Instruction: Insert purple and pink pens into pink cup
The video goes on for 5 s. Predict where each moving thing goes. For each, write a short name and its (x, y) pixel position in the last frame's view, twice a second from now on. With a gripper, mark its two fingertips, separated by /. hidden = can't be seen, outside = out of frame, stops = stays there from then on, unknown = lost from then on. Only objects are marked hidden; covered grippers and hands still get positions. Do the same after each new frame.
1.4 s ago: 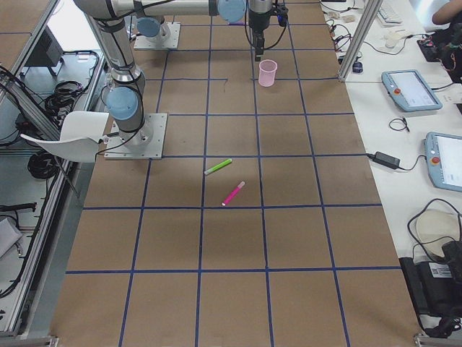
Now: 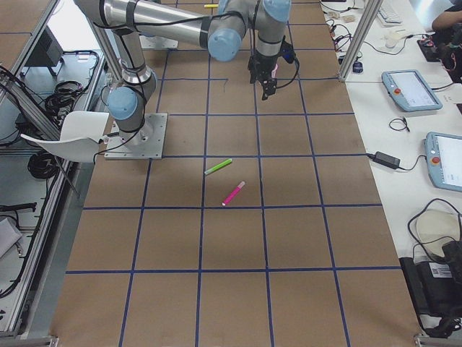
pink pen: (233, 194) (233, 194) (233, 194) (233, 194) (233, 194) (233, 194) (247, 165) (260, 118) (267, 75) (268, 64) (264, 66)
robot's left gripper: outside outside outside outside outside outside outside outside outside/(232, 3) (235, 7)/(232, 13) (234, 15)/(232, 20)
robot's right gripper: (253, 85)/(264, 101) (239, 144)/(253, 161) (231, 184)/(246, 200) (225, 192)/(241, 206) (225, 195)/(237, 205) (229, 198)/(232, 201) (239, 176)/(243, 179) (260, 118)/(263, 121) (264, 76)/(267, 79) (261, 63)/(264, 65) (257, 65)/(260, 67)

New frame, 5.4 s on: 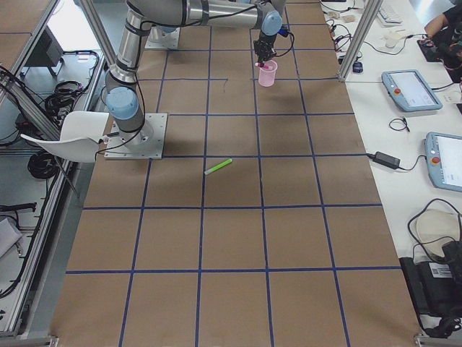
purple pen: hidden hidden (238, 23) hidden hidden hidden hidden (265, 28) (264, 35) (263, 42) hidden
robot's left gripper: (234, 19)/(232, 23) (234, 22)/(233, 25) (234, 23)/(233, 26) (235, 23)/(235, 24) (241, 14)/(241, 15) (250, 12)/(250, 14) (256, 16)/(255, 19) (260, 20)/(258, 22) (262, 27)/(260, 29) (262, 31)/(259, 33) (258, 32)/(255, 33)
robot's right gripper: (259, 66)/(261, 67) (262, 57)/(271, 64) (266, 48)/(277, 60) (251, 53)/(258, 66) (255, 49)/(257, 62) (255, 48)/(257, 61) stops

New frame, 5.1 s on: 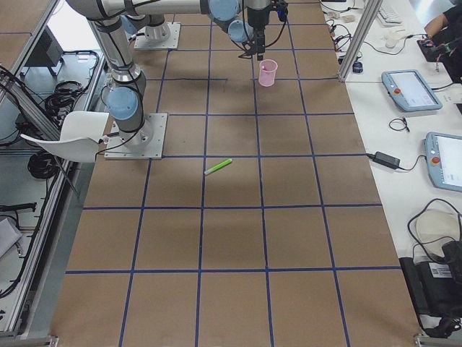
purple pen: hidden hidden hidden (265, 51) (265, 55) (265, 58) (265, 60) (264, 63) (265, 66) (267, 68) (267, 69)
robot's left gripper: (257, 32)/(255, 33) (257, 30)/(254, 32) (260, 34)/(258, 35) (264, 38)/(261, 39) (264, 41)/(262, 42) (263, 45)/(260, 46) (262, 46)/(260, 47) (261, 46)/(258, 47) (261, 47)/(258, 48) stops

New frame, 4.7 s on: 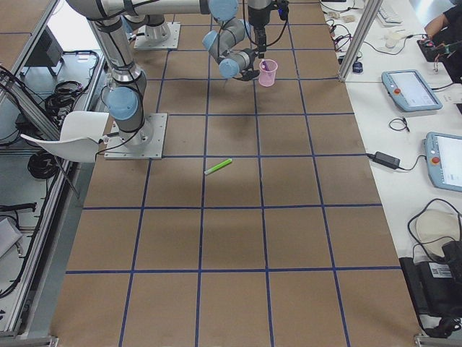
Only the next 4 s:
robot's left gripper: (264, 47)/(255, 50) (264, 45)/(255, 48) (262, 28)/(252, 32) (258, 4)/(248, 10) outside outside outside stops

